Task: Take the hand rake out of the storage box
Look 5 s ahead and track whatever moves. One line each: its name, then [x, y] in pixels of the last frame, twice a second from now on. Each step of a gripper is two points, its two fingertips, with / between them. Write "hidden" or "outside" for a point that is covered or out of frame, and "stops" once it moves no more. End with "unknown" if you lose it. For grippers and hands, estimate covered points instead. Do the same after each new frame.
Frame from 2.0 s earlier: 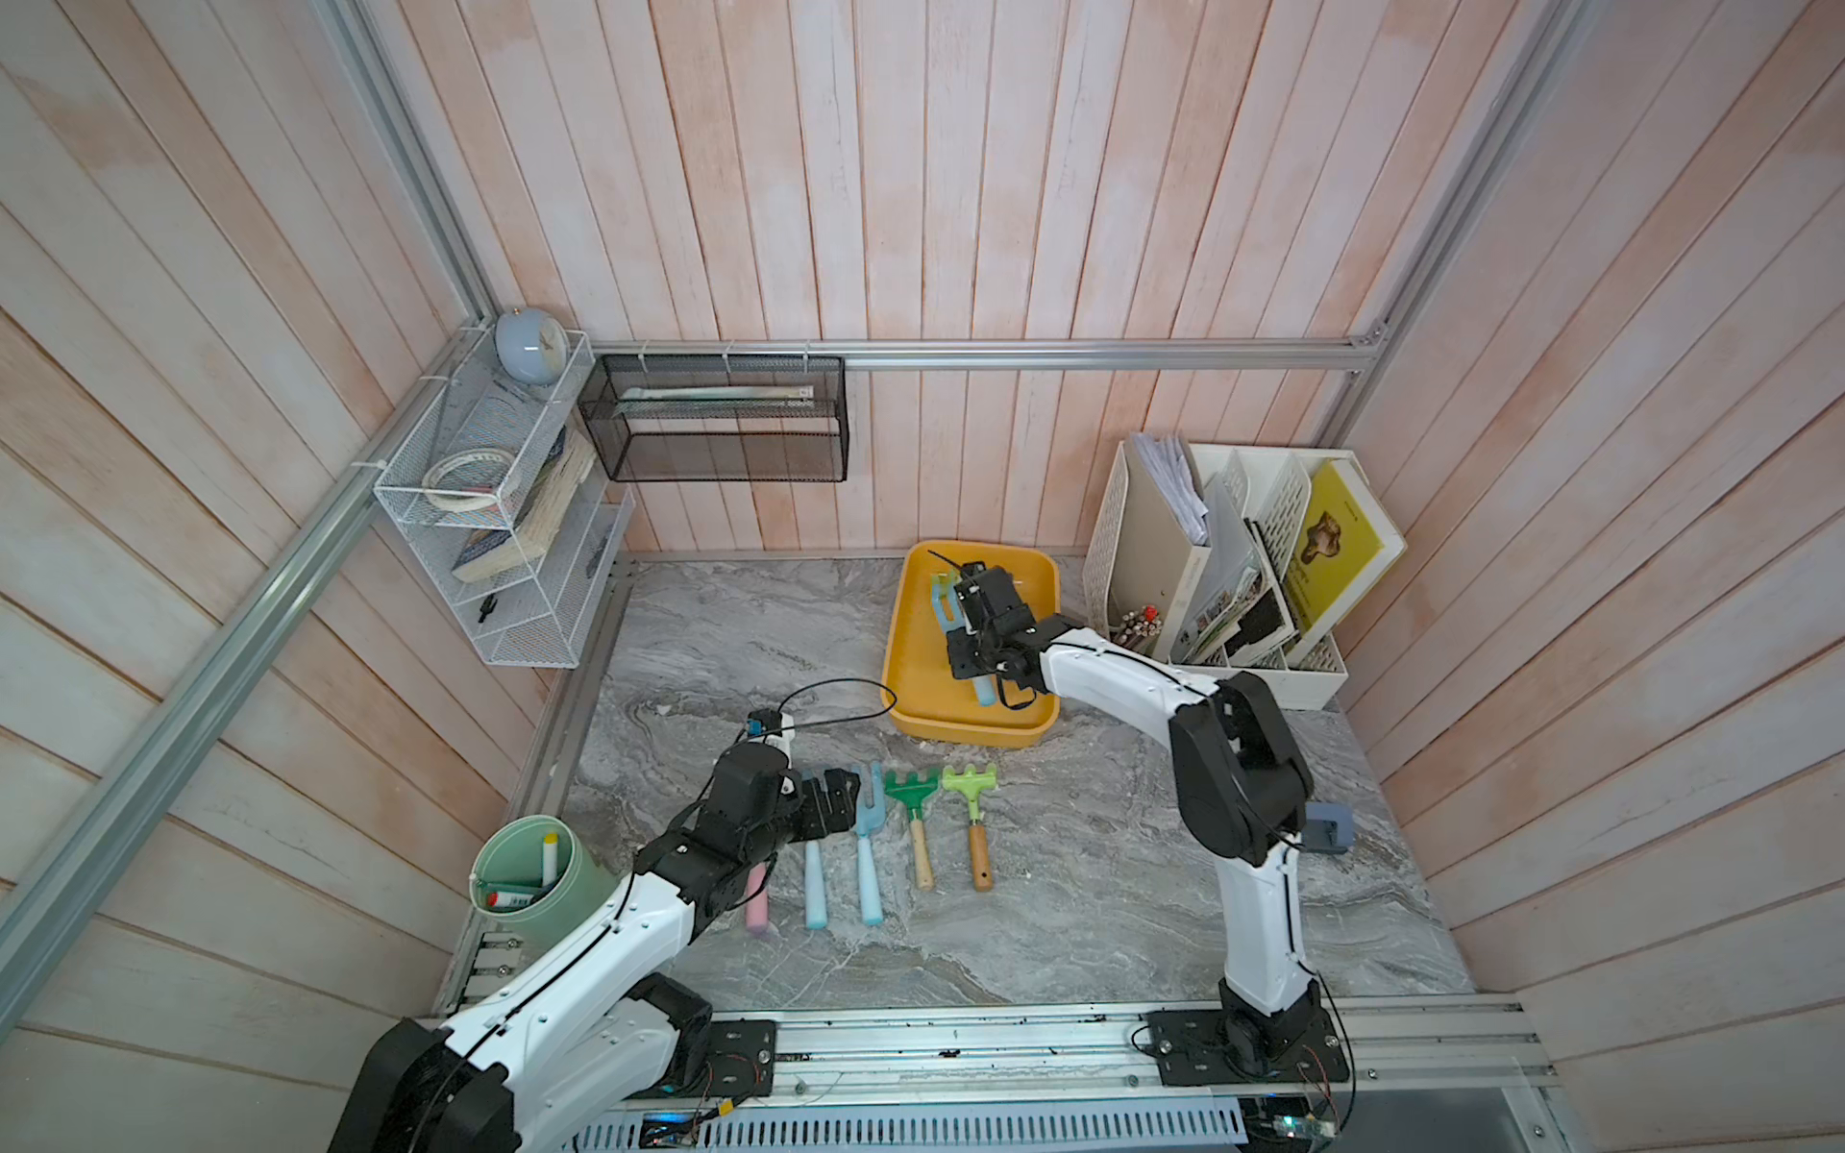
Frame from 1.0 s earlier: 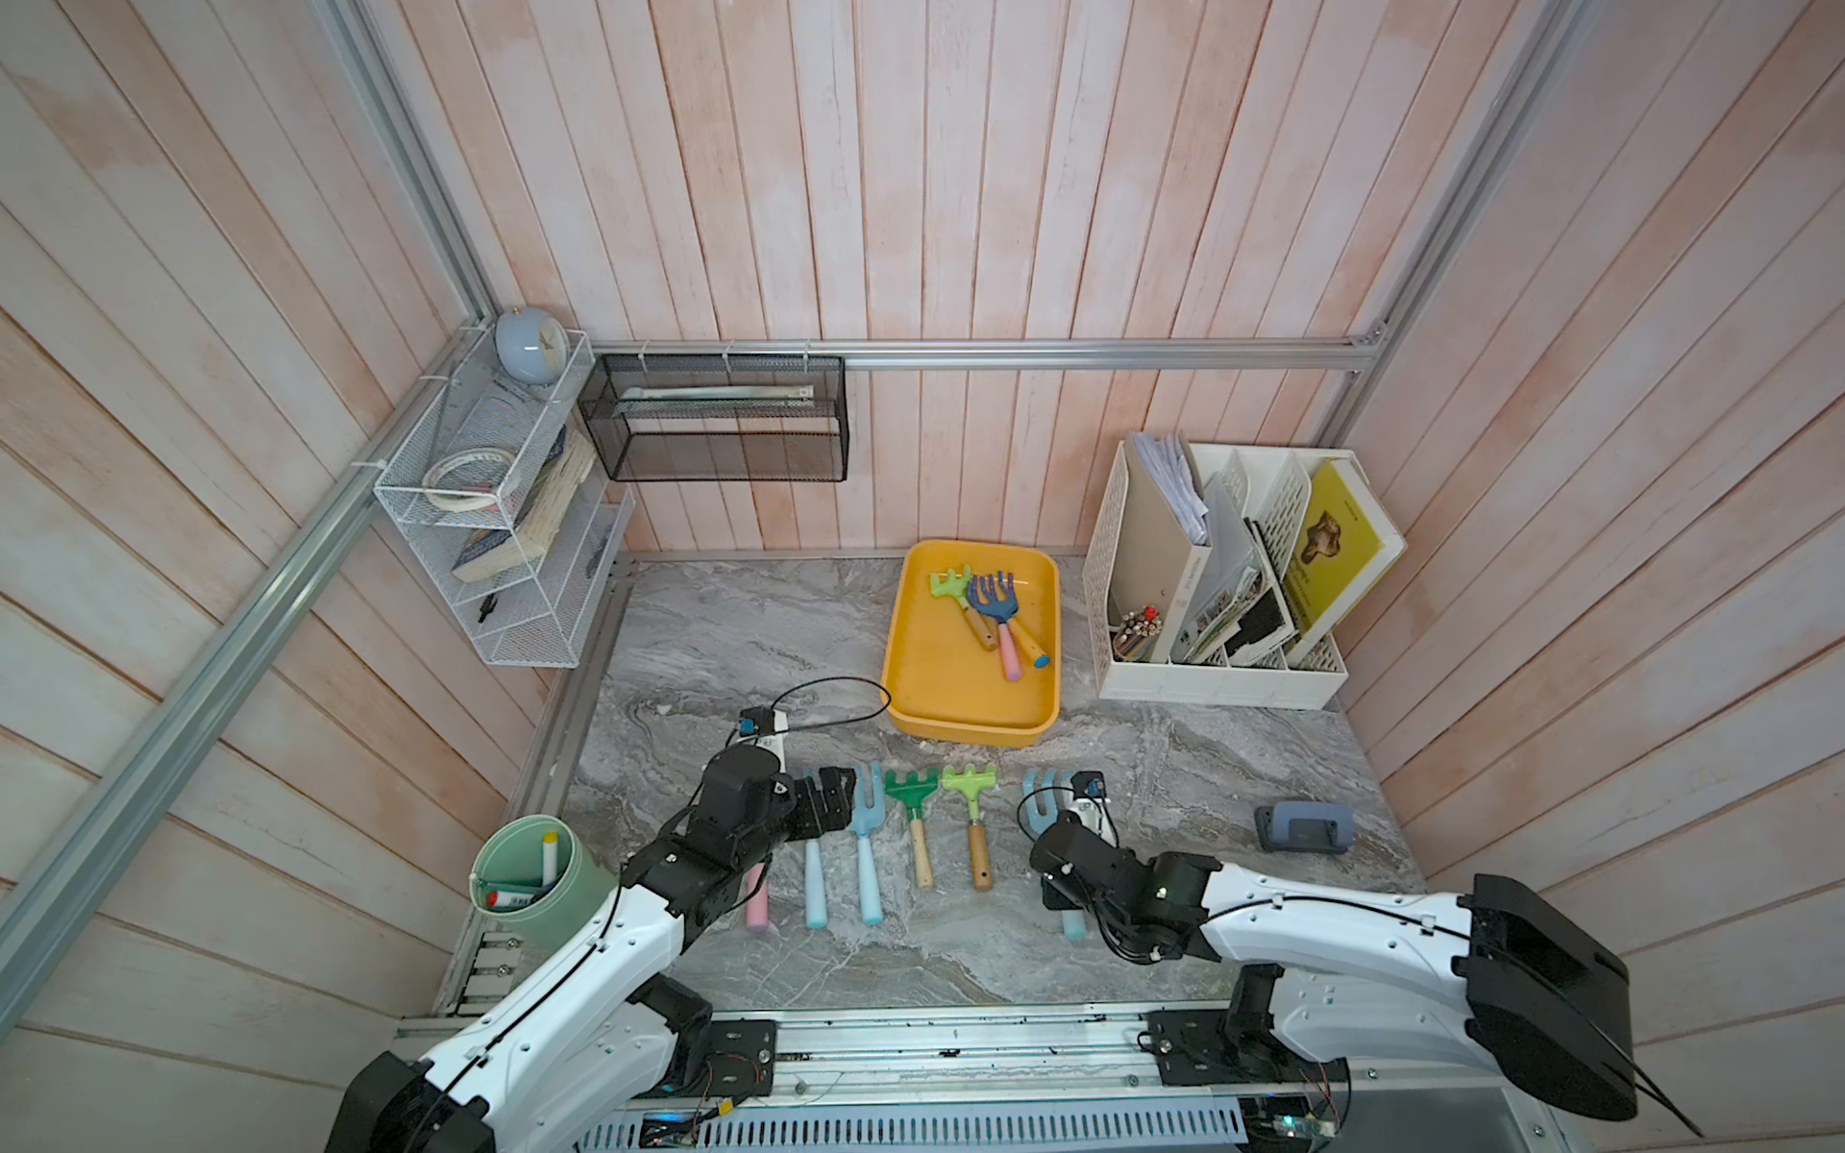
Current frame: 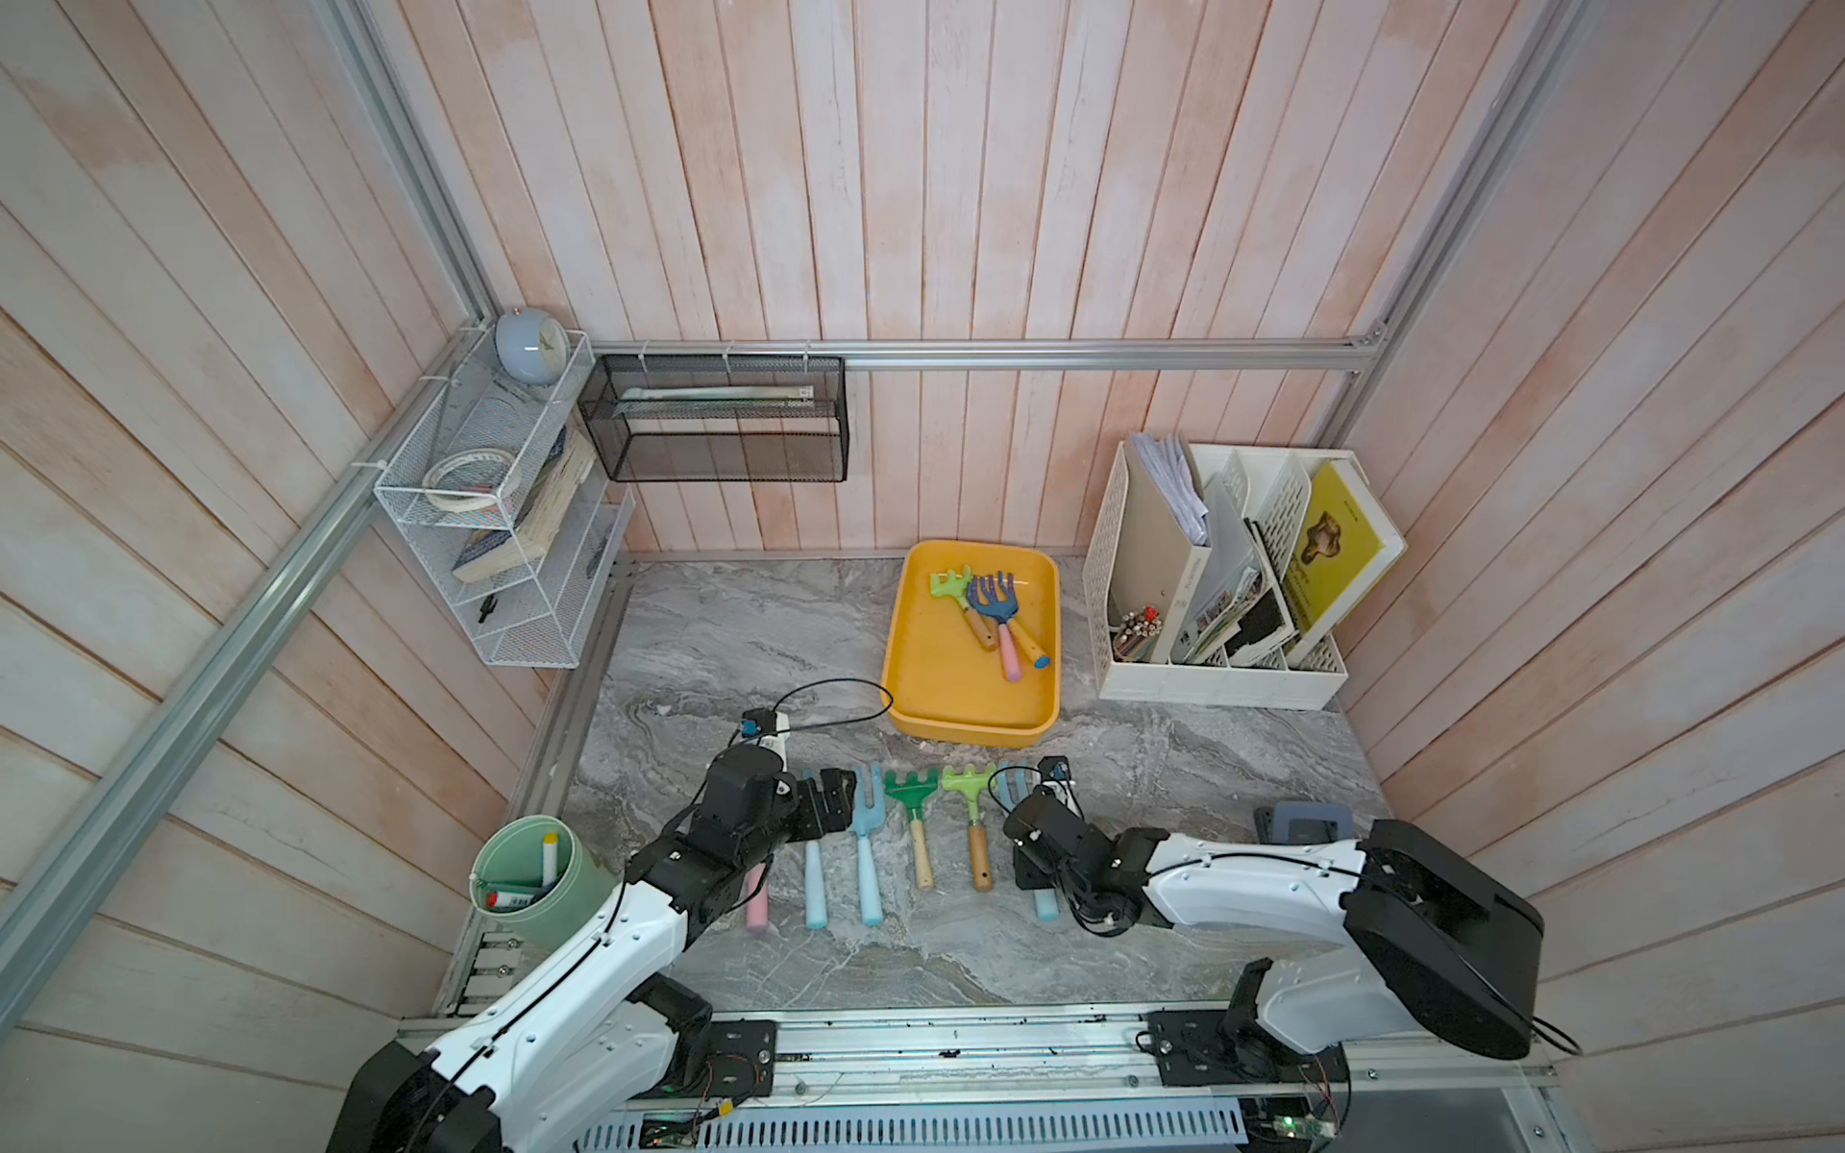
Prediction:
blue rake with yellow handle: [1012, 617] [1012, 617] [1012, 617] hidden [1012, 617] [1010, 619] [1008, 622] [1007, 627] [1006, 631] [1015, 602] [1055, 764]
robot's right gripper: [1025, 841]/[1039, 840] [1008, 828]/[1050, 827] [985, 654]/[1026, 653] [965, 621]/[995, 620] [979, 627]/[1007, 626] [998, 614]/[1026, 613] [993, 632]/[1014, 632] [1000, 640]/[1017, 640] [1000, 643]/[1013, 643] [1008, 615]/[1021, 615] [1051, 780]/[1067, 778]

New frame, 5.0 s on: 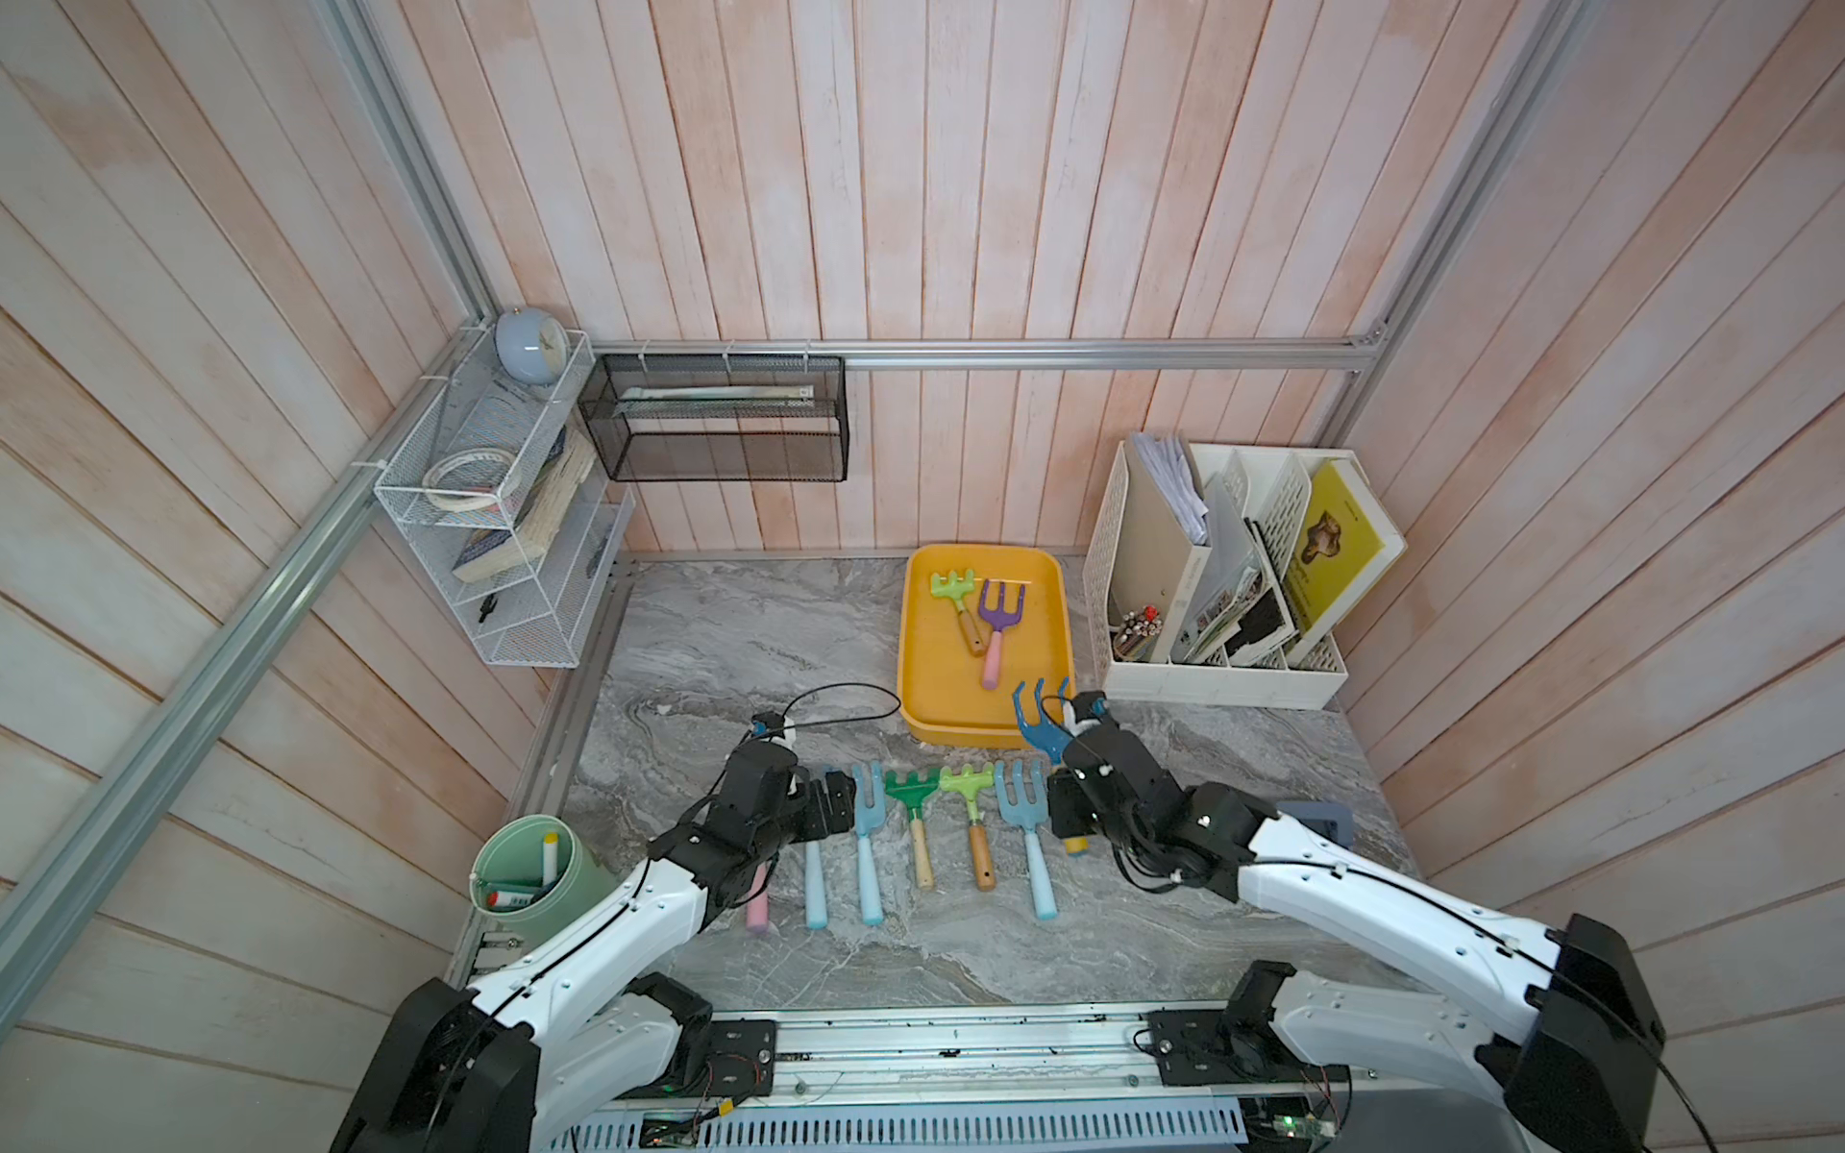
blue rake with yellow handle: [1055, 764] [1086, 838] [1092, 843] [1088, 838] stops
green rake with wooden handle: [963, 608] [963, 608] [963, 608] [963, 608] [963, 608] [963, 608] [963, 608] [963, 608] [961, 610] [958, 621] [1035, 678]
robot's right gripper: [1051, 780]/[1067, 778] [1087, 860]/[1103, 859] [1085, 855]/[1101, 855] [1080, 851]/[1096, 850] [1076, 846]/[1092, 845] [1060, 825]/[1094, 822] [968, 656]/[1007, 656] [948, 624]/[982, 619] [944, 629]/[972, 624] [949, 632]/[963, 629] [1077, 718]/[1096, 717]

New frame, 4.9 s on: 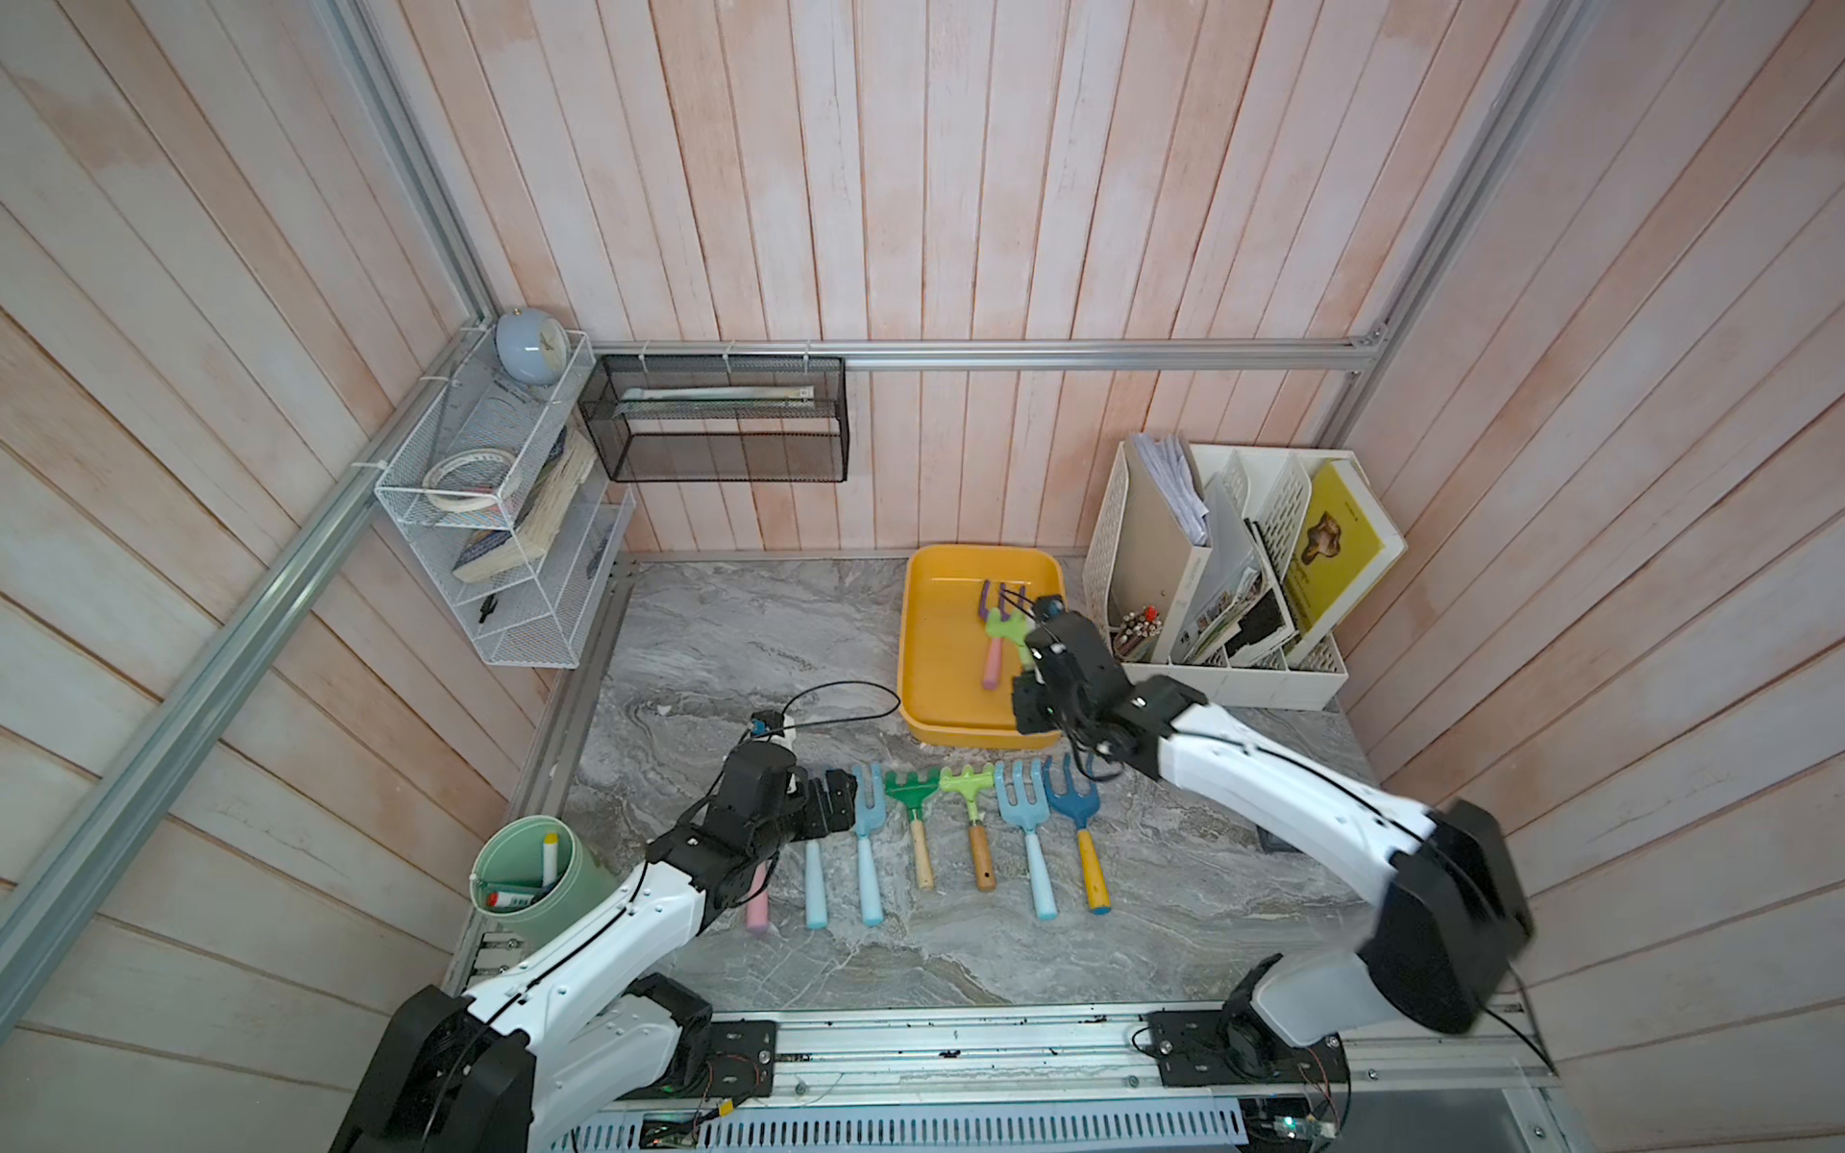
green rake with wooden handle: [1023, 657] [1083, 762] [1118, 827] [1121, 830] [1126, 828] stops
robot's right gripper: [1021, 687]/[1039, 684] [1121, 825]/[1140, 827] [1114, 840]/[1142, 844] [1118, 829]/[1148, 835] [1118, 812]/[1140, 815] [1122, 798]/[1134, 799] [1121, 791]/[1133, 790] [1109, 794]/[1134, 793] [1055, 704]/[1113, 704] [972, 646]/[1011, 650] [975, 641]/[1003, 643]

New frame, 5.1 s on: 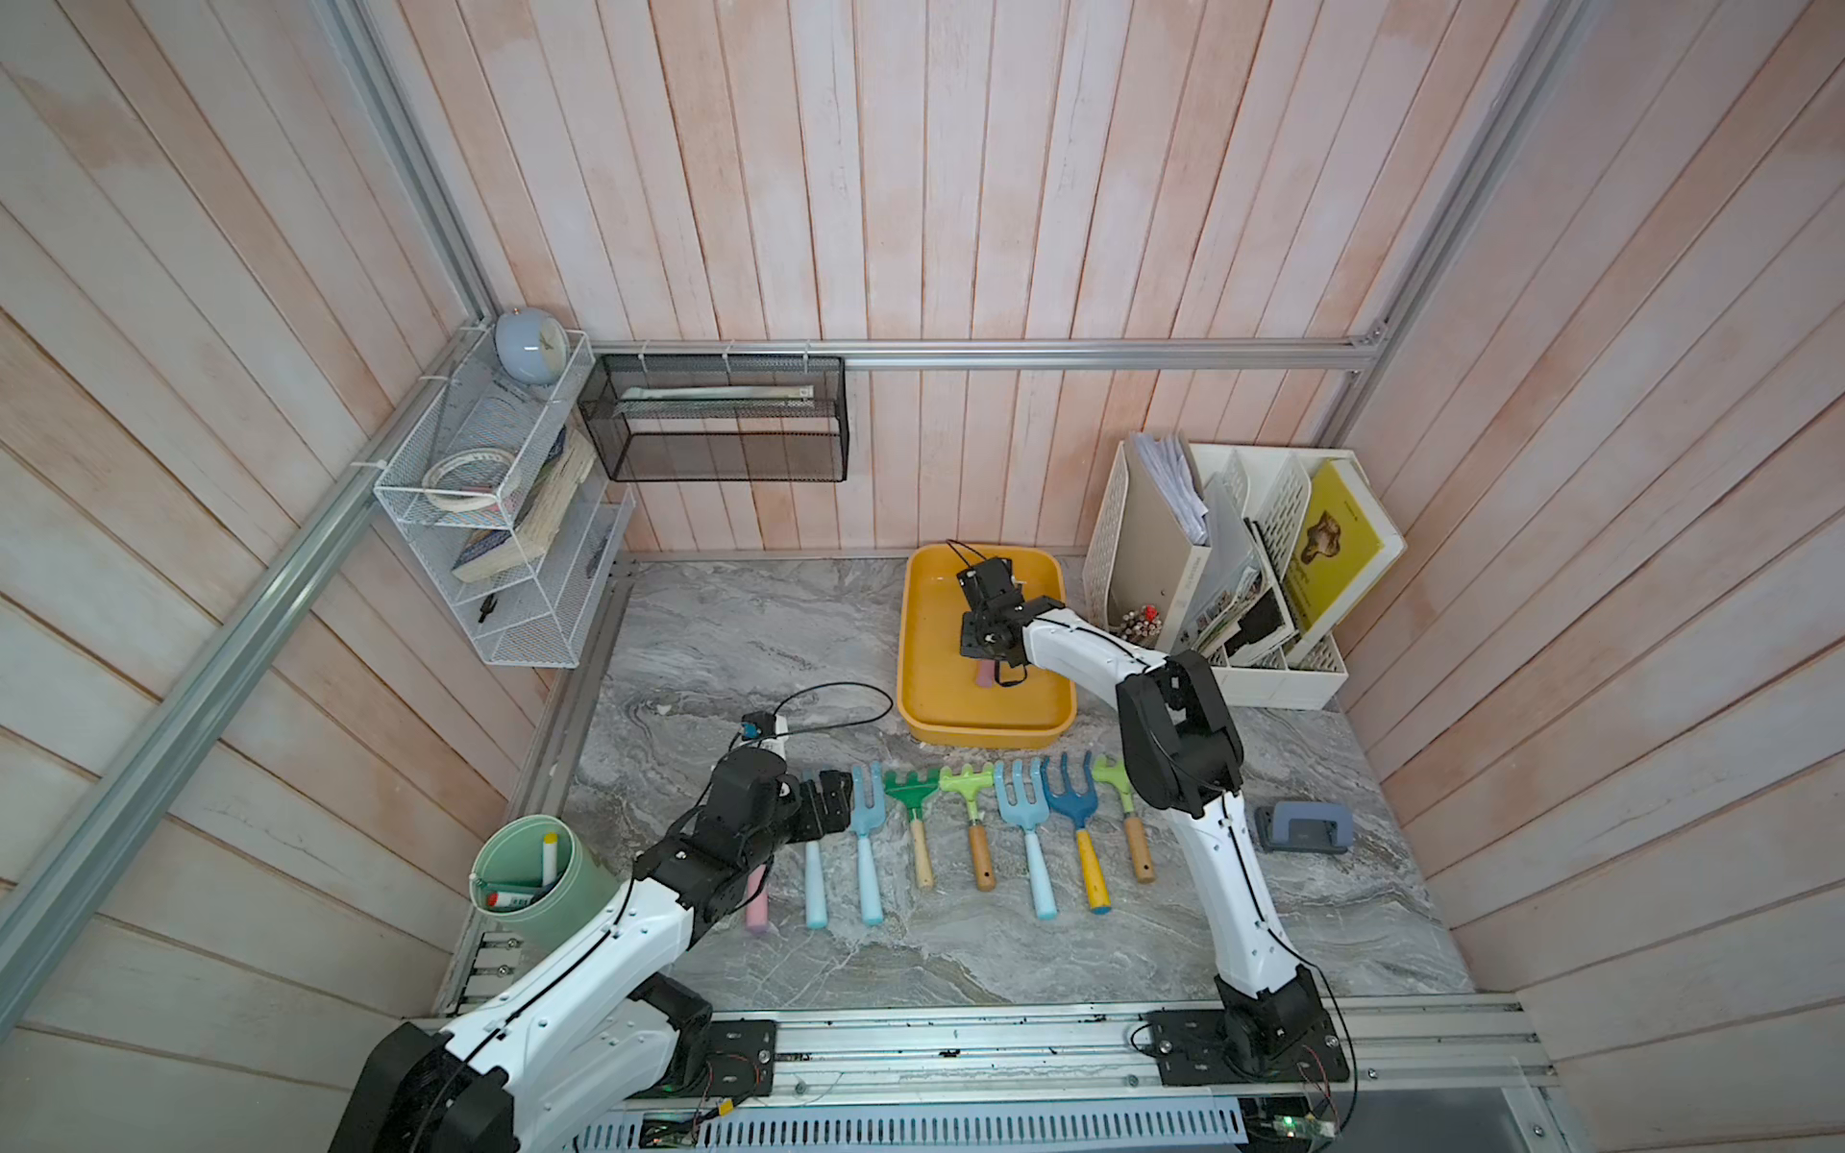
purple rake with pink handle: [992, 634] [1016, 658] [1145, 704] [1176, 766] [1179, 794] [1179, 794] [1181, 800] [1182, 801] [1182, 801] [1168, 784] [1163, 777]
robot's right gripper: [975, 638]/[996, 640] [996, 661]/[1009, 660] [1171, 719]/[1186, 718] [1152, 758]/[1168, 761] [1177, 814]/[1193, 818] [1176, 809]/[1191, 813] [1178, 790]/[1223, 807] [1184, 755]/[1224, 771] [1167, 745]/[1204, 759] [1159, 734]/[1180, 740] [1162, 739]/[1182, 744]

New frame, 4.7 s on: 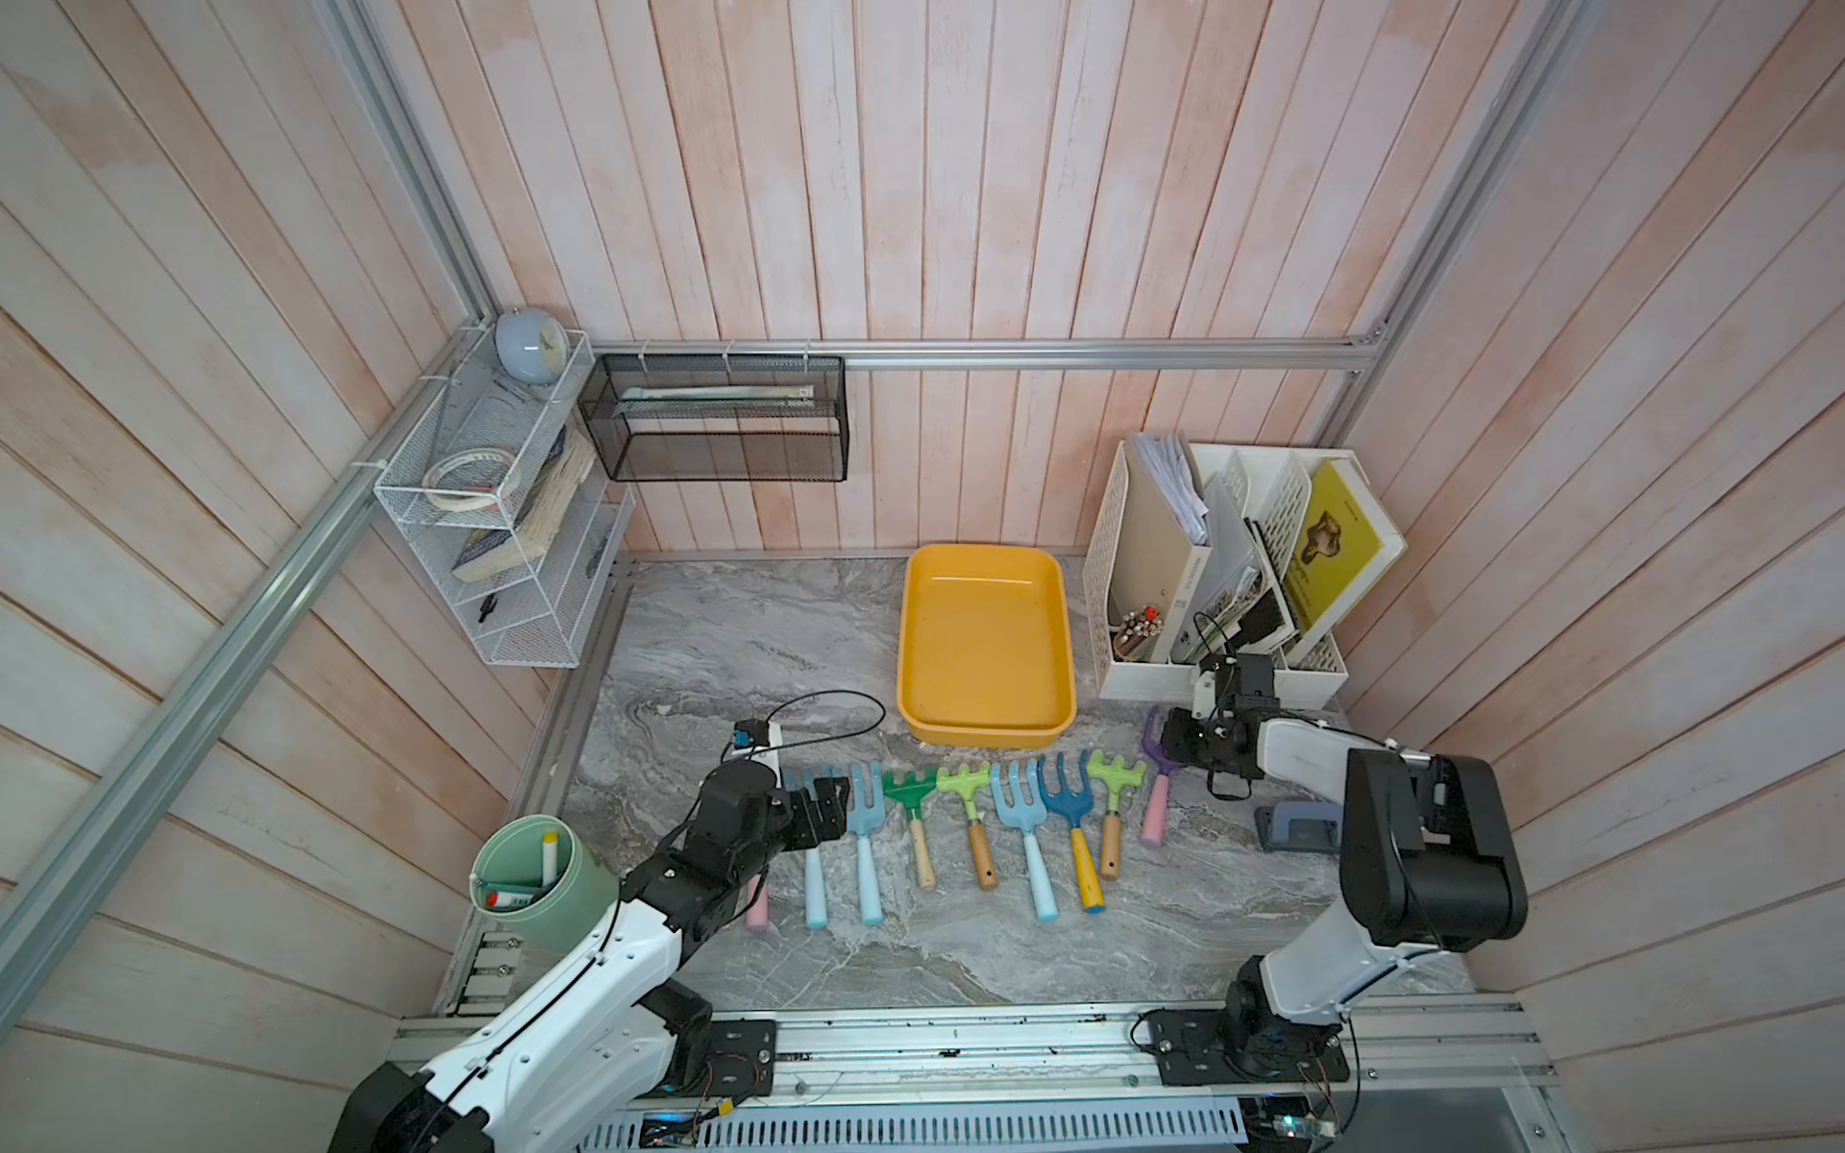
robot's right gripper: [1161, 739]/[1181, 744] [1166, 739]/[1188, 745] [1097, 765]/[1126, 770] [1100, 808]/[1125, 812] [1106, 816]/[1125, 818] [1108, 814]/[1136, 816] [1127, 798]/[1166, 805] [1156, 806]/[1187, 814] [1160, 778]/[1175, 780] [1171, 766]/[1194, 767] [1158, 752]/[1179, 754]

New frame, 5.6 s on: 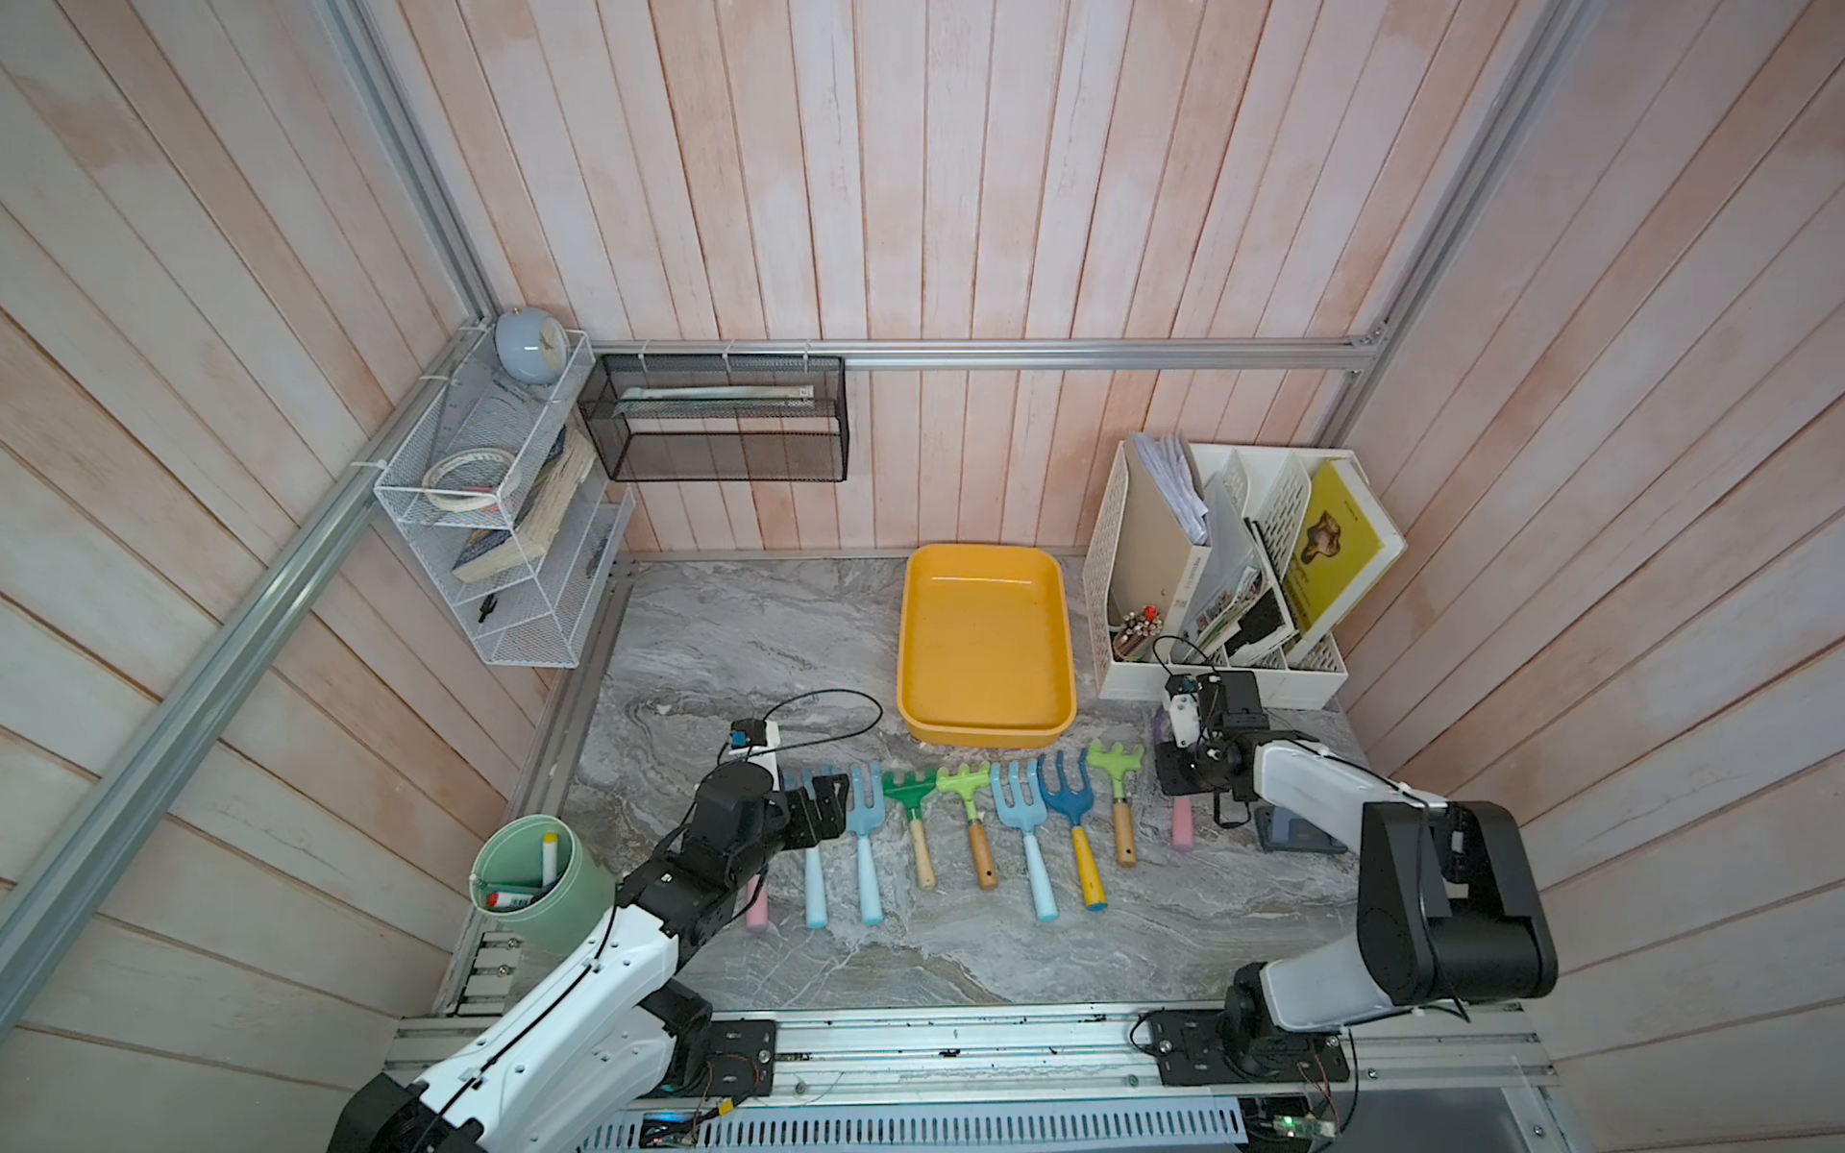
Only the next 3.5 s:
robot's left gripper: [782, 790]/[846, 781] [781, 789]/[845, 780] [779, 790]/[843, 781] [777, 790]/[842, 780] [761, 773]/[828, 764] [652, 764]/[728, 749] [652, 719]/[726, 710] [676, 691]/[745, 689]
robot's right gripper: [1162, 770]/[1178, 768] [1154, 778]/[1168, 774] [1150, 783]/[1161, 778] [1148, 793]/[1172, 781] [1116, 742]/[1185, 712] [1155, 742]/[1229, 740] [1186, 707]/[1259, 716] [1192, 691]/[1264, 703]

